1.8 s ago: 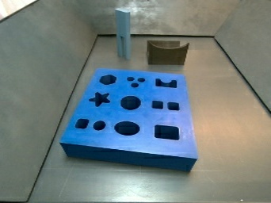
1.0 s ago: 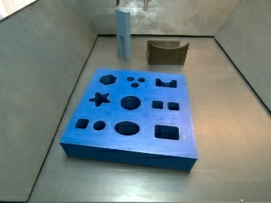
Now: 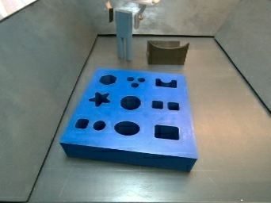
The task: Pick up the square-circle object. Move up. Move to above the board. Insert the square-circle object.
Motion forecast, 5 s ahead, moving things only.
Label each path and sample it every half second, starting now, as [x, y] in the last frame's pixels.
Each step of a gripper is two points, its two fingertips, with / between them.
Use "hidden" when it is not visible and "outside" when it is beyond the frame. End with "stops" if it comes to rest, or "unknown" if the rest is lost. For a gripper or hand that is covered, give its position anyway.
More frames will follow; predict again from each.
light blue two-pronged peg: [124, 35] [122, 34] [120, 33] [120, 33] [119, 23] [118, 15] [118, 8] [119, 6] [127, 5] [132, 5] [128, 17]
gripper: [137, 28]/[114, 23] [128, 32]/[118, 30] [127, 32]/[117, 29] [126, 31]/[116, 29] [125, 22]/[115, 20] [126, 9]/[115, 7] outside outside outside outside outside

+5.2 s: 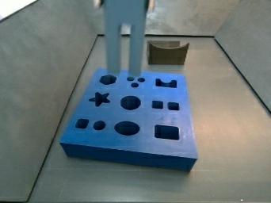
light blue two-pronged peg: [125, 25] [115, 41] [105, 58] [94, 73] [92, 80] [87, 82] [88, 86] [89, 90] [93, 95] [84, 101] [80, 106]
blue board with shaped holes: [133, 118] [133, 118] [133, 118] [133, 118] [133, 118] [133, 118] [133, 118] [134, 118] [136, 117] [130, 119] [128, 121]
gripper: [144, 7]/[114, 5] [126, 44]/[96, 42] [121, 60]/[92, 58] [111, 74]/[85, 73] [108, 79]/[83, 78] [104, 81]/[78, 80] [99, 85]/[73, 83] [106, 93]/[82, 92] [108, 96]/[84, 94] [100, 102]/[76, 100] [84, 113]/[60, 112]

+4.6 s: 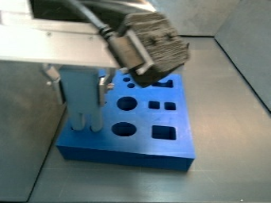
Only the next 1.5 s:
light blue two-pronged peg: [82, 102] [79, 107] [76, 111] [74, 115]
blue board with shaped holes: [129, 119] [127, 121] [126, 123] [124, 124]
gripper: [96, 103]/[72, 103] [82, 115]/[58, 115] [92, 116]/[69, 117] [87, 116]/[63, 118]

